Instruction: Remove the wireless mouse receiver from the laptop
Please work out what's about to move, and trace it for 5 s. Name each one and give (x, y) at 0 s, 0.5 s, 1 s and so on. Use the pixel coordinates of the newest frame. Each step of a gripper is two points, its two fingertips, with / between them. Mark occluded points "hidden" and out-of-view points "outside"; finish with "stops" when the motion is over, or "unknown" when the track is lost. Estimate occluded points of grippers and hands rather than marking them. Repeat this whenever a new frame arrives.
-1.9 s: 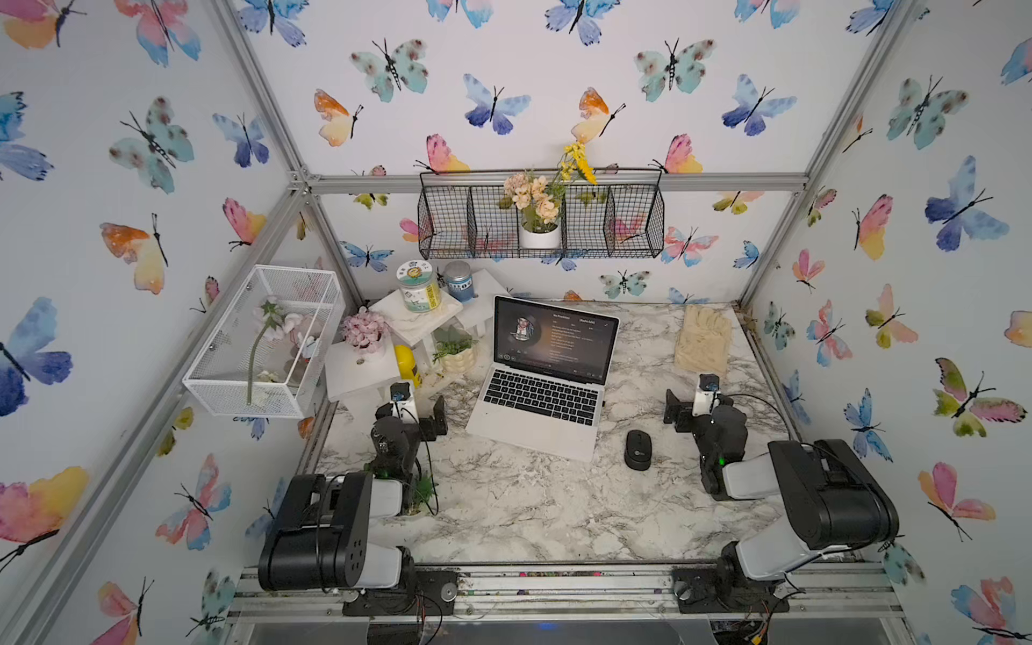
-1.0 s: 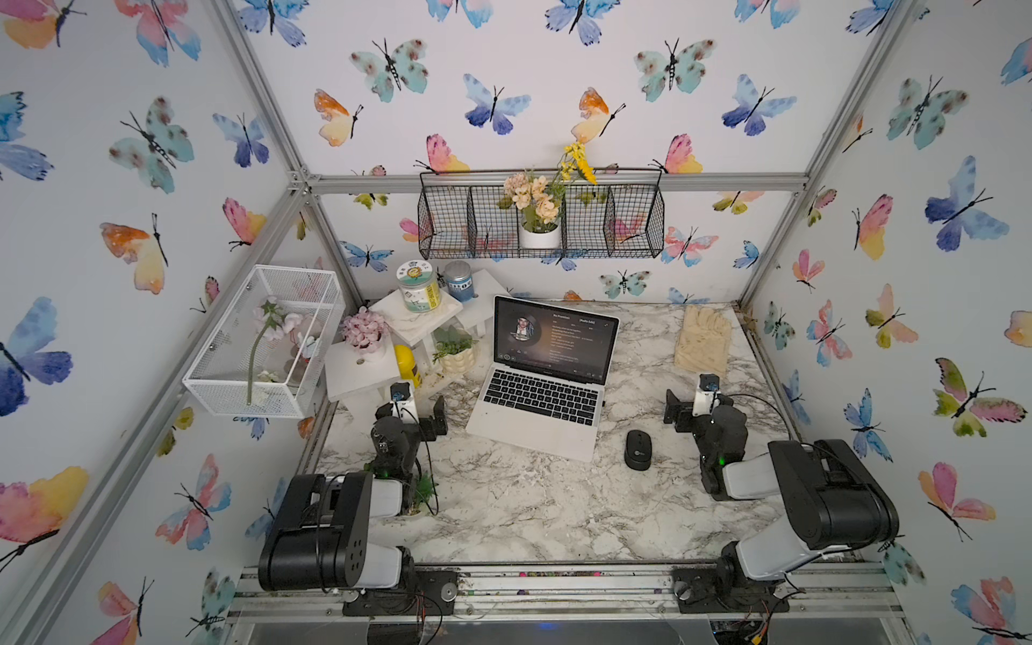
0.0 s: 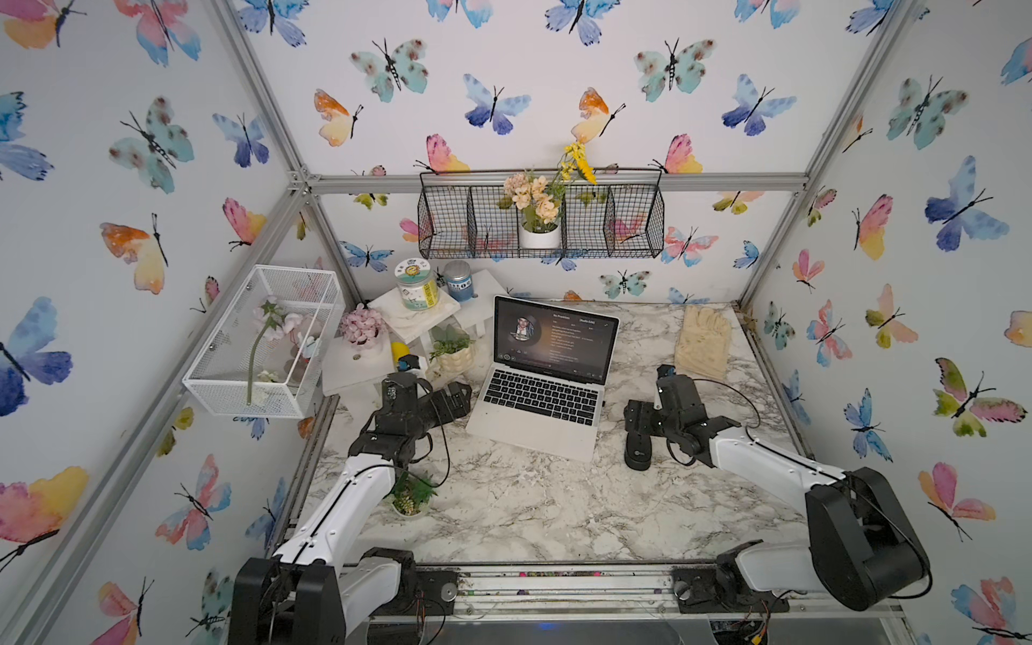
black wireless mouse: (639, 450) (639, 450) (636, 451) (591, 424) (555, 416) (548, 426) (547, 427) (549, 430) (552, 414) (552, 403) (550, 404)
left gripper: (469, 389)/(455, 384) (501, 413)/(484, 405) (505, 415)/(485, 406) (514, 405)/(495, 390) (518, 410)/(507, 374) (524, 429)/(521, 379) (538, 438)/(540, 407) (543, 431)/(544, 416) (545, 414)/(546, 401) (544, 403)/(545, 393) (542, 403)/(544, 393)
right gripper: (626, 414)/(632, 402) (611, 451)/(614, 429) (620, 458)/(625, 435) (583, 433)/(590, 414) (552, 420)/(561, 406) (546, 426)/(556, 414) (545, 426)/(555, 415) (546, 420)/(557, 409) (578, 372)/(594, 361) (590, 391)/(601, 381) (569, 409)/(577, 397)

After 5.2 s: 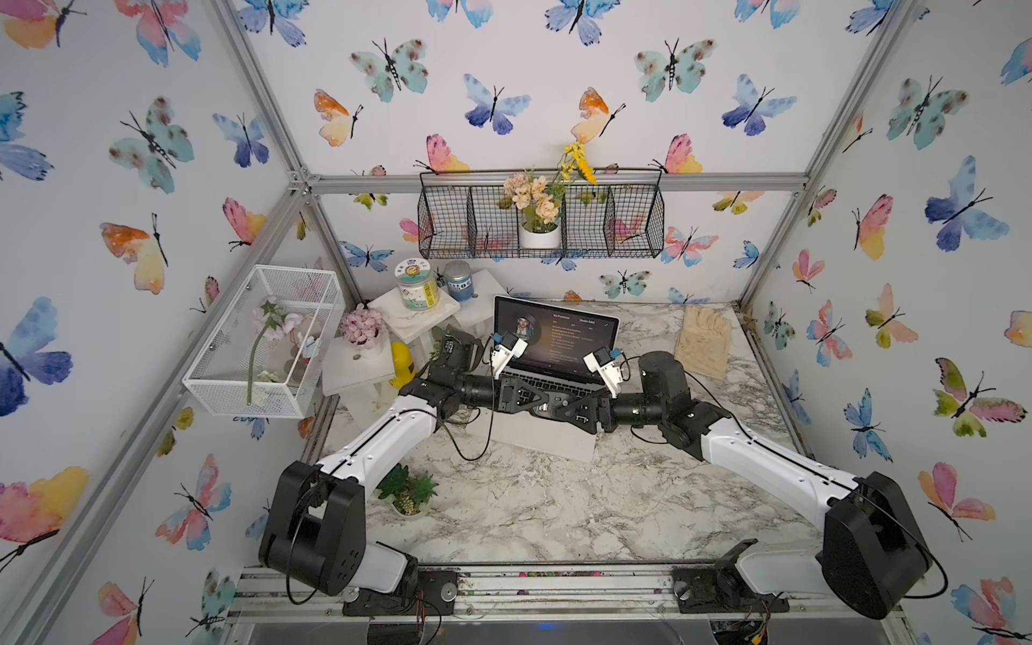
black wireless mouse: (550, 405) (550, 406) (548, 406) (548, 407) (545, 409) (544, 409) (539, 412) (530, 423) (536, 456) (550, 490) (552, 484)
black mouse battery cover: (566, 408) (566, 410) (564, 410) (564, 410) (563, 413) (562, 412) (564, 419) (572, 426) (584, 426) hidden hidden
left gripper: (542, 403)/(543, 393) (541, 403)/(543, 393) (540, 403)/(541, 393) (538, 404)/(540, 394) (536, 406)/(537, 397) (534, 406)/(536, 396) (530, 409)/(532, 400) (522, 420)/(523, 411) (528, 454)/(530, 444) (542, 488)/(545, 477) (544, 482)/(547, 471)
right gripper: (558, 414)/(566, 402) (558, 410)/(564, 400) (557, 410)/(561, 402) (558, 410)/(561, 403) (558, 410)/(561, 405) (560, 411)/(562, 406) (564, 416)/(566, 411) (572, 421)/(573, 416) (599, 426)/(601, 421) (632, 437)/(635, 432) (630, 444)/(634, 438)

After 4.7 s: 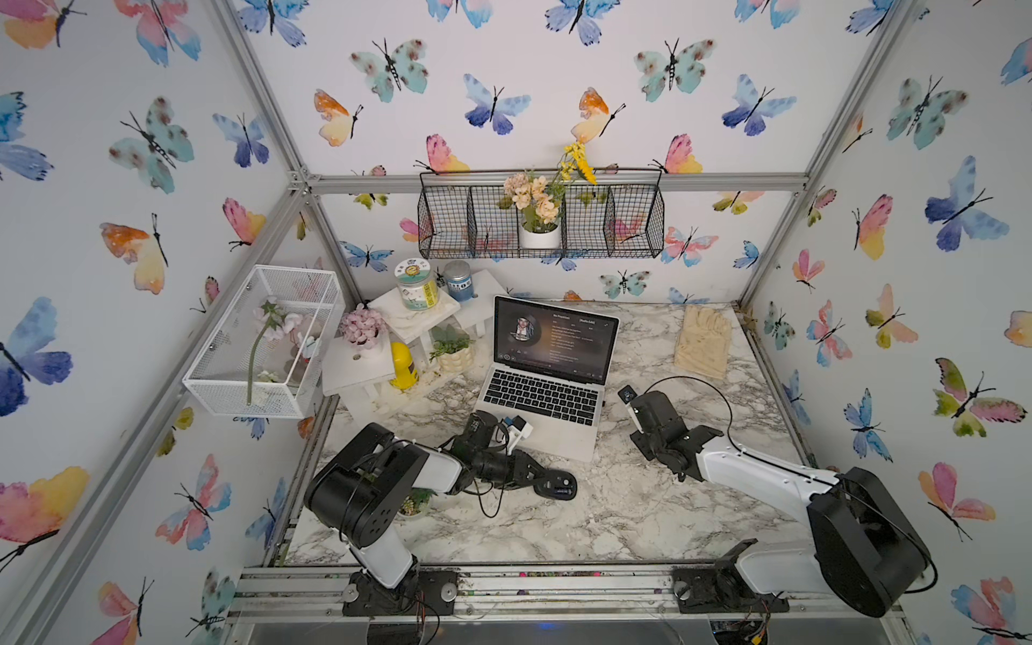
left gripper: (545, 482)/(548, 471) (543, 482)/(547, 471) (535, 456)/(537, 445) (527, 429)/(528, 419) (519, 403)/(519, 393) (504, 403)/(505, 393) (493, 402)/(495, 390) stops
right gripper: (632, 440)/(635, 435) (629, 447)/(634, 440) (624, 435)/(628, 429) (618, 424)/(623, 418) (613, 413)/(618, 406) (611, 413)/(615, 407) (611, 416)/(616, 410) (607, 417)/(613, 410) (602, 412)/(607, 404) stops

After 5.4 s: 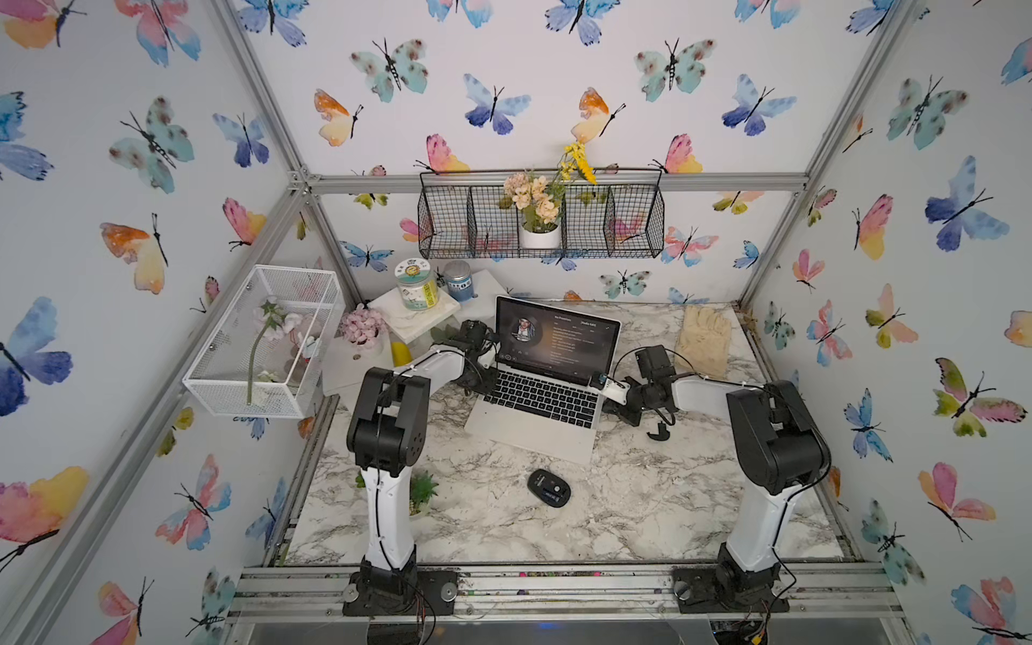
small USB mouse receiver: (603, 406) (610, 412) (614, 400) hidden hidden hidden hidden hidden (569, 381) (563, 385) (555, 390)
left gripper: (495, 393)/(498, 381) (499, 392)/(502, 379) (509, 392)/(511, 381) (533, 395)/(533, 388) (553, 398)/(553, 393) (561, 400)/(561, 395) (561, 400)/(561, 395) (557, 398)/(557, 393) stops
right gripper: (603, 410)/(605, 403) (610, 414)/(612, 410) (614, 402)/(615, 398) (597, 400)/(599, 396) (579, 405)/(580, 402) (571, 405)/(572, 402) (566, 403)/(568, 400) (567, 393)/(568, 389) (570, 382)/(571, 379) (564, 386)/(564, 383) (556, 392)/(556, 389)

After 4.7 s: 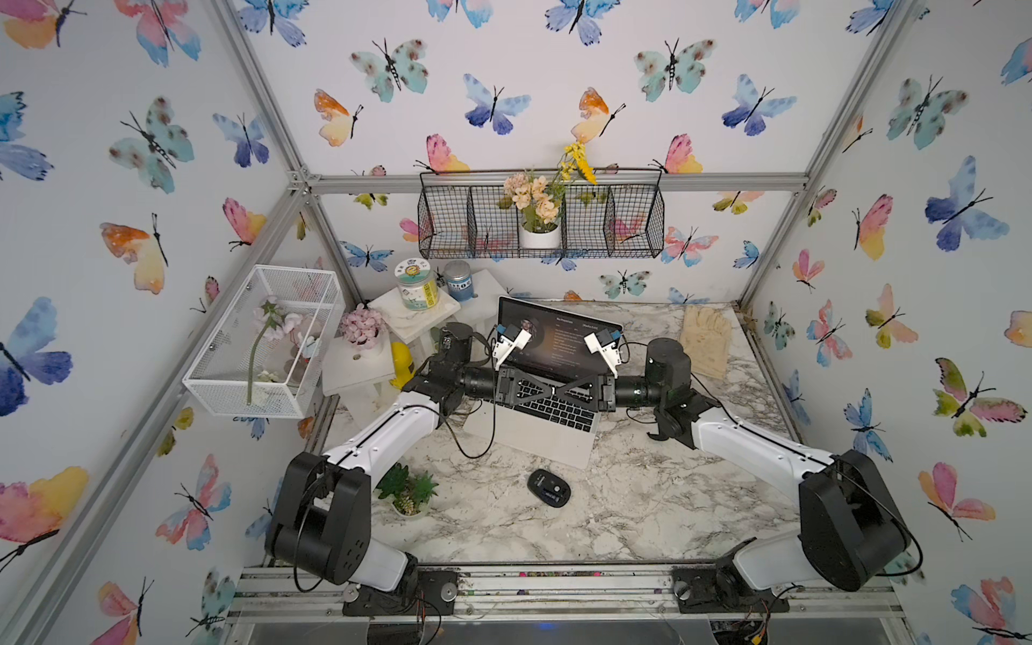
black wireless mouse: (550, 487) (550, 487) (550, 487) (550, 487) (550, 487) (550, 487) (551, 488) (559, 487) (591, 481) stops
small USB mouse receiver: (556, 390) (554, 390) (553, 393) (571, 398) (587, 405) (590, 415) (590, 418) (597, 418) (615, 421) stops
left gripper: (555, 392)/(555, 389) (553, 392)/(553, 389) (549, 399)/(548, 392) (543, 421)/(534, 405) (532, 487)/(556, 439) (533, 500)/(548, 456) (538, 506)/(551, 467) (552, 498)/(560, 474) (589, 495)/(581, 468) (595, 501)/(584, 465) (586, 508)/(573, 462)
right gripper: (558, 392)/(558, 389) (555, 392)/(555, 389) (556, 395)/(556, 392) (572, 400)/(572, 397) (589, 406)/(589, 403) (591, 417)/(591, 414) (592, 419)/(592, 416) (599, 420)/(599, 417) (616, 422)/(616, 419) stops

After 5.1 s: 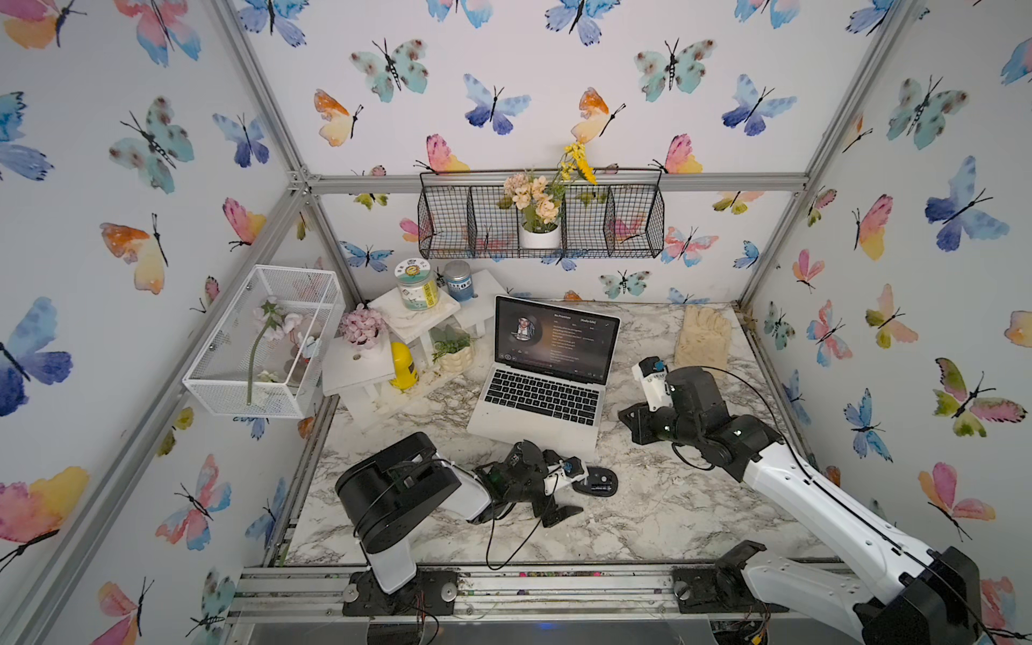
small USB mouse receiver: (618, 414) (616, 422) (613, 440) (621, 463) (618, 463) (611, 469) hidden hidden hidden hidden hidden
right gripper: (619, 416)/(619, 413) (617, 424)/(617, 420) (613, 442)/(615, 438) (623, 465)/(623, 461) (618, 464)/(618, 461) (611, 471)/(611, 468) (606, 474)/(606, 471) stops

